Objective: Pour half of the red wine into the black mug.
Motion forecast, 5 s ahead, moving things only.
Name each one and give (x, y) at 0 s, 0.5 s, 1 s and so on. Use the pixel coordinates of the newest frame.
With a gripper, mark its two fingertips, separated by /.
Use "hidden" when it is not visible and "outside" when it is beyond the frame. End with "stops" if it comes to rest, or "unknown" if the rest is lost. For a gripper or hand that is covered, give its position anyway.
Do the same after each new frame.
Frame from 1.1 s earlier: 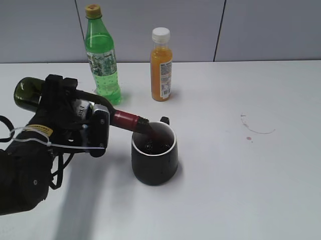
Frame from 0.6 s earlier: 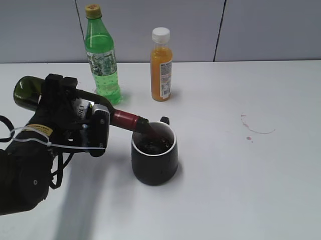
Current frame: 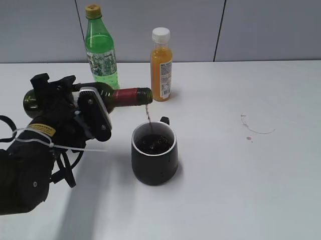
dark green red wine bottle: (81, 100) (89, 91) (77, 87) (51, 80) (44, 77) (49, 89) (50, 91) stops
robot's left gripper: (71, 80)/(82, 105) (84, 87)/(107, 104) (80, 88)/(105, 95) (50, 84)/(71, 95) (54, 76)/(72, 86) (58, 90)/(75, 99) (57, 88)/(76, 99) (39, 40)/(63, 55) outside outside outside

